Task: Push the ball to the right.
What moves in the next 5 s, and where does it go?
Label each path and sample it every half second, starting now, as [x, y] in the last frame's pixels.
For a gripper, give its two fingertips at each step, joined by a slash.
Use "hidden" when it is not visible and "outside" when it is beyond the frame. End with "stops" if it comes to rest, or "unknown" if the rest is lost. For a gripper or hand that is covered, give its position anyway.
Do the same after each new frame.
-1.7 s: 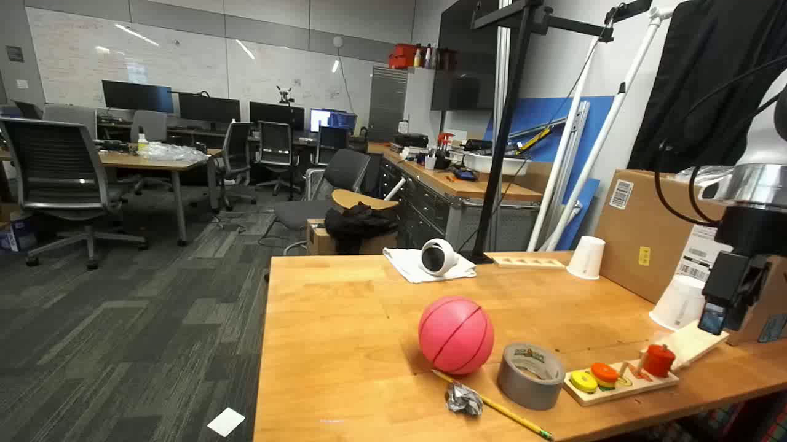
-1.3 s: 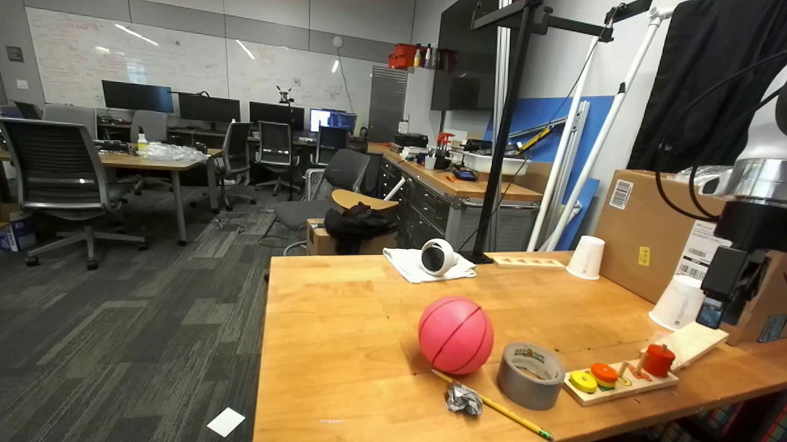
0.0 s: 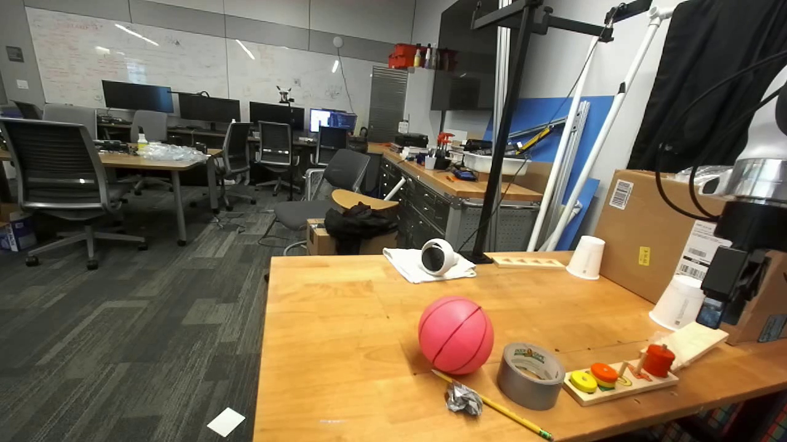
pink basketball: [456, 335] [456, 335] [456, 335] [456, 335] [456, 335] [456, 335] [457, 334] [467, 326] [479, 318] [517, 313] [571, 324]
gripper: [726, 321]/[709, 326] [717, 335]/[704, 346] [664, 339]/[657, 357] [600, 354]/[597, 381] [528, 389]/[523, 441] [458, 385]/[440, 435] [402, 373]/[371, 413] [398, 344]/[368, 368] [461, 272]/[442, 291] [516, 241]/[509, 274] [550, 327]/[559, 382]

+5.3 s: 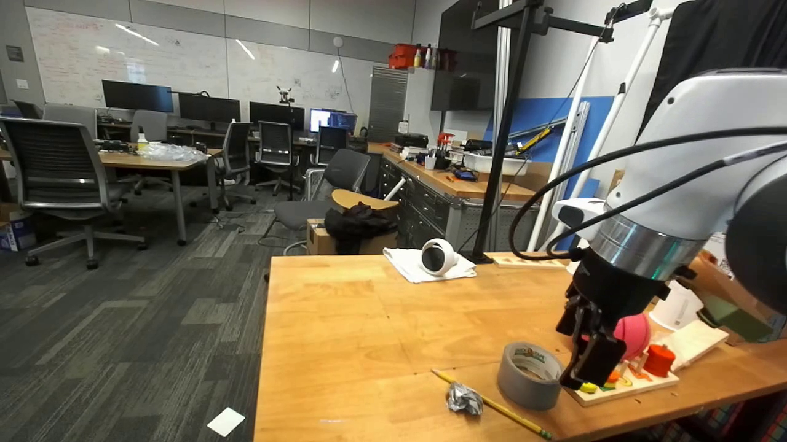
pink basketball: [614, 333] [613, 329] [612, 324] [609, 320] [602, 311] [593, 292] [580, 273] [572, 265] [576, 265] [587, 267] [588, 263]
gripper: [561, 333]/[567, 383] [579, 309]/[574, 346] [611, 304]/[599, 331] [607, 300]/[594, 326] [591, 284]/[589, 316] [579, 237]/[587, 271] [599, 232]/[599, 270] [598, 277]/[586, 312] [571, 295]/[552, 322] [549, 294]/[528, 314] [530, 276]/[509, 291]

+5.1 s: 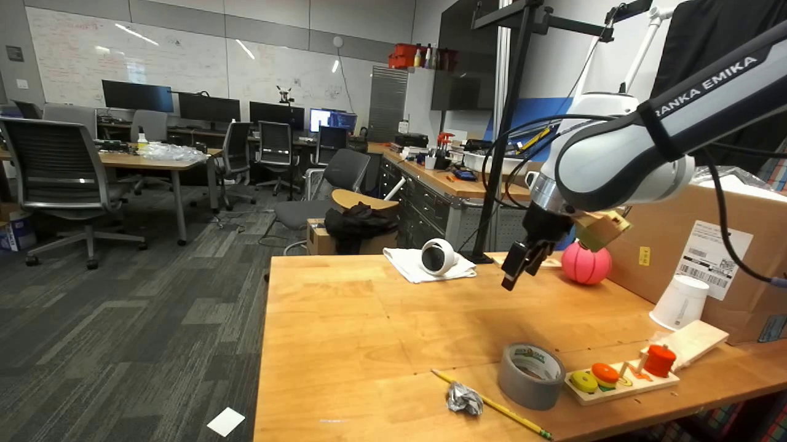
gripper: [529, 274]/[508, 289] [538, 259]/[521, 273] [547, 255]/[532, 269] [547, 261]/[532, 275] [539, 258]/[519, 268] [546, 253]/[521, 260] [577, 223]/[549, 234] [573, 214]/[544, 224] [556, 234]/[528, 243] [580, 254]/[550, 264] [615, 232]/[587, 247]

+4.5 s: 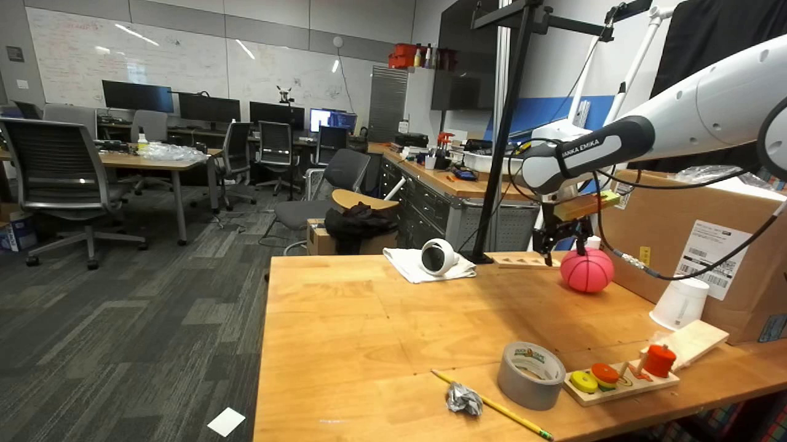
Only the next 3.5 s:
pink basketball: [587, 270] [586, 267] [585, 263] [571, 264] [574, 266] [587, 266] [587, 262] [595, 254]
gripper: [581, 254]/[551, 265] [619, 228]/[591, 244] [624, 198]/[598, 216] [580, 208]/[555, 223] [542, 238]/[521, 250] [543, 255]/[534, 268] [566, 264]/[570, 275] [584, 254]/[588, 267]

